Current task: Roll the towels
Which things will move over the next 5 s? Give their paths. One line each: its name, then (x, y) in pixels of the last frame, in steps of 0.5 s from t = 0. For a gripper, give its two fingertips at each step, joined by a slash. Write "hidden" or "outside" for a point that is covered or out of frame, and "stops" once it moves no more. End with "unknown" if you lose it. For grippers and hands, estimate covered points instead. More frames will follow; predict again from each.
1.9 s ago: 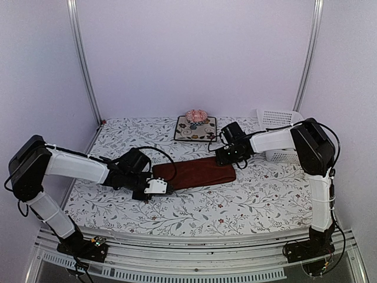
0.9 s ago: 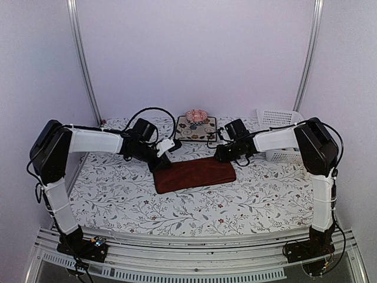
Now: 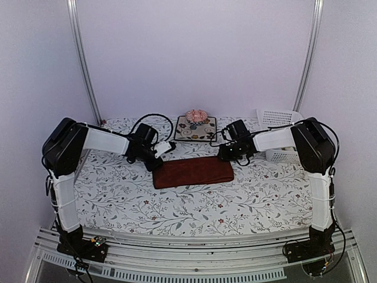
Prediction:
dark red towel: (193, 171) (193, 171) (193, 171) (193, 171) (192, 171) (188, 168) (185, 166) (183, 167) (177, 175) stops
robot's left gripper: (158, 159)/(161, 165) (153, 135)/(161, 150) (157, 167)/(162, 179) (157, 166)/(162, 177) (152, 161)/(159, 177) (138, 139)/(148, 155) (132, 131)/(144, 147) (131, 155)/(142, 171) (134, 152)/(144, 167) (142, 139)/(152, 154) (153, 131)/(163, 145)
robot's right gripper: (219, 156)/(224, 156) (218, 145)/(227, 145) (218, 169)/(226, 169) (219, 174)/(228, 173) (215, 156)/(228, 155) (209, 148)/(224, 146) (200, 158)/(215, 155) (199, 170)/(213, 168) (193, 201)/(210, 193) (206, 169)/(226, 163) (199, 162)/(219, 156)

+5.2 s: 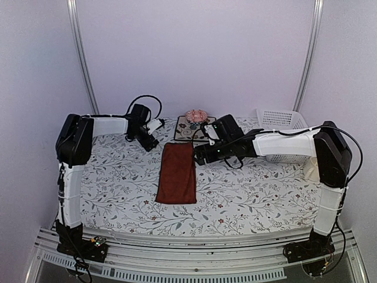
robot's left gripper: (143, 132)/(154, 146) (155, 138)/(163, 153) (161, 144)/(169, 156) (159, 145)/(167, 156) (149, 130)/(159, 148) (154, 180)/(151, 205) (162, 190)/(158, 209) (164, 198)/(163, 201) (162, 200)/(162, 201) (162, 194)/(162, 194) (160, 194)/(160, 194)
robot's right gripper: (193, 157)/(211, 152) (186, 155)/(196, 154) (189, 166)/(195, 166) (191, 169)/(196, 169) (198, 166)/(210, 161) (194, 192)/(206, 170) (191, 197)/(201, 172) (191, 193)/(202, 168) (193, 205)/(197, 181) (186, 211)/(184, 191) (187, 202)/(186, 194)

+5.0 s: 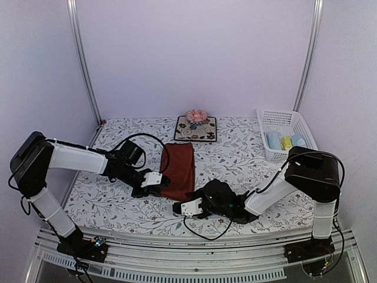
robot's left gripper: (160, 194)/(160, 194) (159, 195)/(159, 195) (155, 202)/(155, 203) (157, 198)/(156, 202) (158, 188)/(156, 199) (150, 186)/(149, 201) (151, 194)/(149, 206) (155, 197)/(152, 208) (160, 193)/(157, 204) (163, 190)/(160, 200) (163, 189)/(160, 200)
robot's right gripper: (187, 202)/(186, 194) (186, 201)/(186, 200) (185, 205)/(185, 204) (187, 205)/(188, 205) (188, 203)/(188, 203) (184, 201)/(184, 201) (185, 202)/(186, 202) (186, 200)/(186, 200) (186, 200)/(188, 200) (186, 196)/(190, 195) (186, 182)/(190, 179)

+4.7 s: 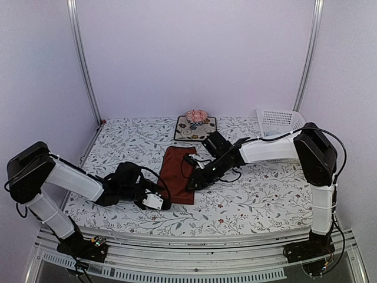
robot's left gripper: (163, 189)/(160, 200) (163, 188)/(160, 200) (161, 192)/(157, 203) (161, 192)/(157, 203) (160, 192)/(156, 204) (159, 193)/(155, 205) (154, 193)/(150, 209) (153, 195)/(149, 211) (156, 192)/(155, 197) (158, 192)/(158, 194) (159, 191)/(158, 193)
robot's right gripper: (187, 190)/(193, 188) (183, 197)/(187, 192) (187, 206)/(192, 196) (185, 208)/(189, 197) (185, 217)/(187, 204) (186, 208)/(186, 207) (185, 207)/(185, 207) (182, 203)/(182, 203) (185, 202)/(185, 202) (189, 197)/(189, 197) (187, 193)/(188, 193)

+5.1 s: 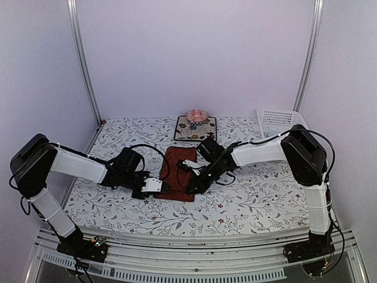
robot's left gripper: (158, 189)/(158, 192) (158, 183)/(156, 193) (152, 180)/(150, 194) (158, 189)/(155, 202) (160, 190)/(158, 197) (160, 194)/(159, 194) (159, 196)/(159, 197) (158, 197)/(158, 198) (158, 198)/(157, 199) (157, 199)/(156, 199) (153, 190)/(150, 202)
robot's right gripper: (188, 192)/(188, 192) (189, 191)/(189, 191) (188, 192)/(188, 191) (188, 192)/(188, 192) (188, 192)/(188, 192) (188, 192)/(188, 191) (196, 191)/(202, 183) (187, 213)/(189, 192) (183, 208)/(183, 192) (184, 199)/(184, 198) (183, 195)/(183, 195)

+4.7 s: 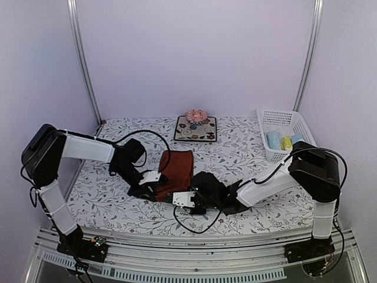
robot's left gripper: (156, 196)/(154, 201) (150, 186)/(147, 202) (149, 190)/(147, 204) (154, 192)/(151, 203) (156, 187)/(154, 199) (157, 192)/(156, 197) (158, 193)/(158, 194) stops
robot's right gripper: (183, 198)/(183, 197) (181, 195)/(181, 194) (180, 198)/(180, 198) (183, 197)/(183, 197) (183, 198)/(183, 198) (183, 197)/(183, 197) (182, 198)/(184, 197) (189, 191)/(193, 183) (186, 213)/(188, 194) (181, 204)/(182, 185) (182, 194)/(182, 189)

